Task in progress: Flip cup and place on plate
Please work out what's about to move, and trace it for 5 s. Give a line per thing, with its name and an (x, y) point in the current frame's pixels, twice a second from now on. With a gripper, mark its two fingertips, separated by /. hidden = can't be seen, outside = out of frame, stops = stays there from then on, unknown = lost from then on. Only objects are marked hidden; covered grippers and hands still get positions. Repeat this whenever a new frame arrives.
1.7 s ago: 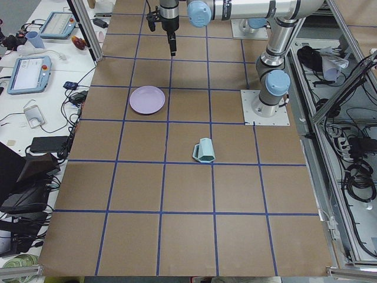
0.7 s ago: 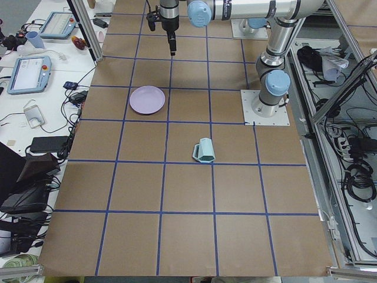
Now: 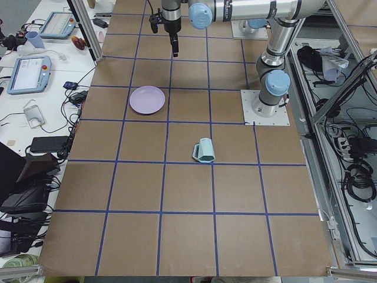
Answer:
robot's left gripper: (176, 57)/(173, 45) (176, 58)/(173, 46) (173, 66)/(170, 53) (172, 89)/(169, 74) (179, 115)/(176, 98) (190, 138)/(187, 119) (197, 154)/(196, 135) (201, 163)/(200, 144) (203, 163)/(202, 146) (204, 159)/(202, 141) (205, 156)/(203, 140)

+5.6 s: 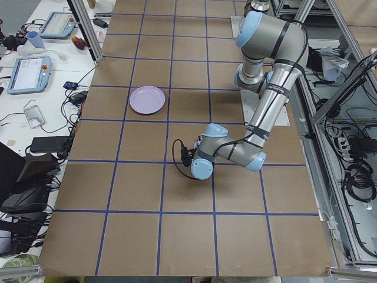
mint green faceted cup: hidden hidden hidden (168, 118) (157, 99) (150, 88) (147, 89) (144, 91) (145, 95) stops
robot's left gripper: (205, 147)/(204, 140) (199, 142)/(199, 141) (186, 132)/(186, 131) (166, 108)/(166, 108) (156, 84)/(156, 83) (151, 79)/(151, 78) (149, 79)/(149, 79) (148, 84)/(149, 83) (149, 88)/(150, 87) (149, 87)/(151, 85) (145, 82)/(152, 72)

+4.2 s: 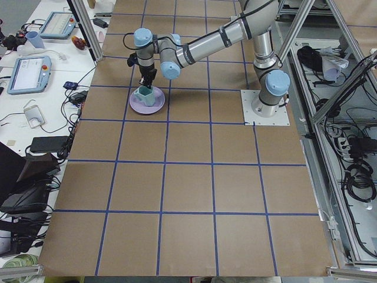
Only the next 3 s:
robot's left gripper: (150, 88)/(150, 88) (147, 86)/(152, 81) (147, 79)/(152, 67) (153, 69)/(154, 57) (162, 61)/(162, 49) (167, 57)/(166, 45) (169, 57)/(168, 45)

